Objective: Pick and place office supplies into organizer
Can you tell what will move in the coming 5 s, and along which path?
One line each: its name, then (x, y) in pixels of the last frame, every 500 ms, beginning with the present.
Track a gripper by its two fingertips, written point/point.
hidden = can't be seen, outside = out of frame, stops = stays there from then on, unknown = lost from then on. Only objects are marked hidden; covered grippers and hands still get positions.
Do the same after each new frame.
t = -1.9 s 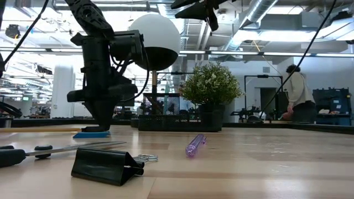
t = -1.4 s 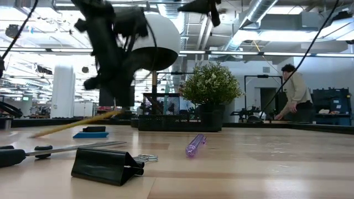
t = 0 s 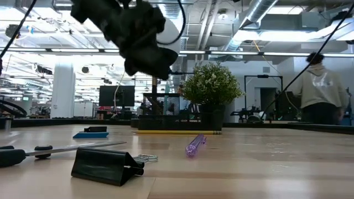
yellow pencil: (177, 132) (177, 132) (177, 132) (176, 132) (176, 132) (168, 128) (156, 84) (149, 54) (154, 78) (163, 88) (159, 96)
robot's left gripper: (168, 79)/(170, 74) (147, 99)/(148, 95) (148, 117)/(148, 114) (156, 143)/(158, 142) (157, 148)/(157, 148) (156, 132)/(156, 132) (152, 72)/(152, 72) (138, 46)/(138, 46) (142, 70)/(142, 70) (151, 71)/(150, 71) (162, 71)/(158, 74)
robot's right gripper: outside outside outside outside outside outside outside/(210, 1) outside outside stops

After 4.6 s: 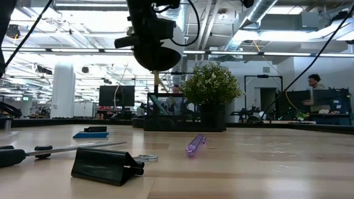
yellow pencil: (165, 89) (158, 97) stops
robot's left gripper: (155, 69)/(153, 70) (165, 68)/(162, 71) (147, 34)/(148, 30) (75, 10)/(74, 5) (32, 4)/outside outside (62, 16)/(65, 13) (58, 18)/(61, 16) stops
robot's right gripper: outside outside outside outside outside outside (192, 9)/(185, 14) (177, 4)/(170, 12) outside/(174, 9) (196, 86)/(179, 93) (193, 116)/(177, 116)

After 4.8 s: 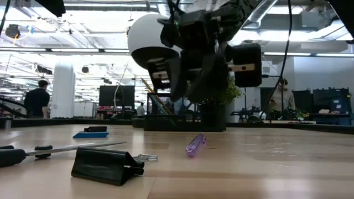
purple pen: (195, 144) (185, 142) (167, 143) (162, 142) (144, 142) (138, 126) (164, 93) (169, 84) (173, 76) (171, 91) (168, 107)
robot's left gripper: (60, 18)/(63, 15) (60, 18)/(63, 15) (60, 18)/(63, 15) (60, 18)/(63, 15) (60, 18)/(63, 15) (64, 17)/(67, 15) (66, 17)/(69, 14) (70, 16)/(72, 14) (73, 21)/(76, 19) (71, 23)/(74, 22) (72, 23)/(74, 22)
robot's right gripper: (188, 95)/(173, 96) (190, 137)/(175, 136) (199, 158)/(183, 159) (187, 163)/(179, 163) (170, 160)/(166, 160) (149, 133)/(146, 134) (181, 86)/(180, 87) (196, 59)/(197, 59) (184, 69)/(184, 69) (184, 85)/(184, 84) (180, 85)/(178, 83)

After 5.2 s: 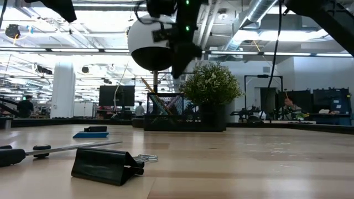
mint green pencil: hidden hidden hidden hidden hidden hidden hidden (22, 135) (64, 136) (88, 137) (88, 137)
robot's left gripper: (72, 23)/(74, 22) (56, 23)/(58, 20) (11, 74)/(4, 71) (2, 114)/outside (6, 118)/outside outside outside outside outside (14, 127)/(11, 126) (60, 125)/(52, 126)
robot's right gripper: (176, 78)/(174, 76) (168, 6)/(168, 10) outside outside outside outside stops

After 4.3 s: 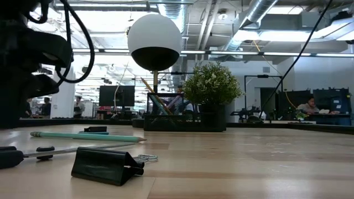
mint green pencil: (88, 137) (88, 137) (88, 137) (88, 137) (97, 138) (106, 138) (107, 139) (100, 140) (108, 141) (126, 141) (134, 113)
blue eraser: (91, 135) (91, 135) (91, 135) (91, 135) (95, 134) (93, 134) (90, 134) (91, 134) (95, 135) (98, 135) (98, 135)
robot's left gripper: (10, 127)/(10, 127) (45, 123)/(37, 123) (54, 145)/(47, 144) (47, 148)/(36, 149) (64, 150)/(56, 151) (67, 153)/(57, 154) (69, 154)/(58, 157) (68, 163)/(56, 168) (82, 167)/(71, 173) (99, 171)/(96, 172) (115, 158)/(115, 158)

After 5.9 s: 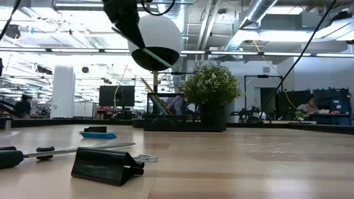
mint green pencil: (144, 49) (150, 77) (155, 99) stops
small black binder clip: (95, 129) (95, 129) (95, 129) (95, 129) (95, 129) (95, 129) (95, 129) (95, 129) (92, 129) (86, 130) (87, 130)
robot's left gripper: (145, 48)/(145, 48) (148, 72)/(148, 72) (153, 86)/(153, 87) (161, 85)/(159, 86) (162, 28)/(160, 25) (116, 5)/outside (94, 79)/(83, 73) (111, 119)/(88, 119) (94, 131)/(71, 128) (103, 133)/(81, 133) (96, 133)/(73, 134)

